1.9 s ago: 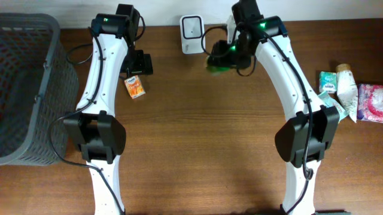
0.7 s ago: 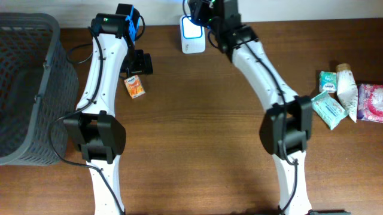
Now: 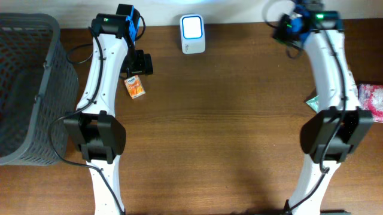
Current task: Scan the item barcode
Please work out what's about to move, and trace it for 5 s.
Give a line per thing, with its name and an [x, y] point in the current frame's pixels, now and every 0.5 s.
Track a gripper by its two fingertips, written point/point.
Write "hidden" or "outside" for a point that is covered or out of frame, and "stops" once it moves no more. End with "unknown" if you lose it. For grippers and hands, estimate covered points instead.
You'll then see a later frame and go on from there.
green-lidded jar: [285, 30] [314, 76] stops
orange tissue pack: [135, 87] [135, 87] [135, 87] [135, 87] [135, 87] [157, 88] [192, 99] [212, 113] [216, 119] [216, 119] [215, 114]
robot's left gripper: [115, 79]/[145, 75] [115, 79]/[145, 75] [115, 79]/[145, 75] [115, 78]/[145, 74] [135, 72]/[158, 68] [139, 85]/[139, 85] [197, 90]/[197, 90] [215, 113]/[236, 117] [121, 87]/[151, 84] [110, 93]/[139, 89] [110, 93]/[139, 89]
robot's right gripper: [273, 31]/[287, 36] [309, 72]/[320, 80] [311, 58]/[336, 75] [321, 106]/[354, 125] [316, 111]/[348, 129] [316, 111]/[348, 129] [316, 111]/[348, 129] [316, 111]/[348, 129] [316, 108]/[347, 126] [224, 96]/[248, 98] [215, 123]/[221, 123]

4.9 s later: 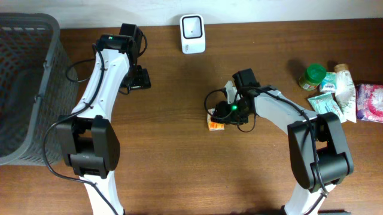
orange tissue pack: [216, 119] [212, 94] [208, 69] [205, 55] [220, 17] hidden hidden hidden [298, 99] stops
robot's right gripper: [212, 121]/[222, 122] [210, 103]/[210, 103] [210, 67]/[210, 67] [200, 59]/[200, 59] [240, 37]/[240, 37] [196, 19]/[198, 18] [205, 30]/[206, 30] [233, 24]/[233, 24] [294, 86]/[301, 86] [305, 97]/[344, 102] [292, 172]/[331, 174]

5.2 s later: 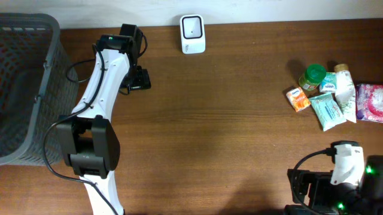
robot's left gripper: [110, 93]/[139, 89] [110, 93]/[139, 89] [110, 93]/[139, 89] [110, 93]/[139, 89] [110, 93]/[139, 89] [113, 94]/[142, 91] [133, 110]/[165, 109] [114, 147]/[146, 146] [102, 144]/[131, 140] [96, 138]/[128, 136] [93, 138]/[126, 136]
robot's right gripper: [290, 172]/[328, 174] [257, 152]/[285, 137] [267, 130]/[298, 124] [272, 131]/[304, 128] stops

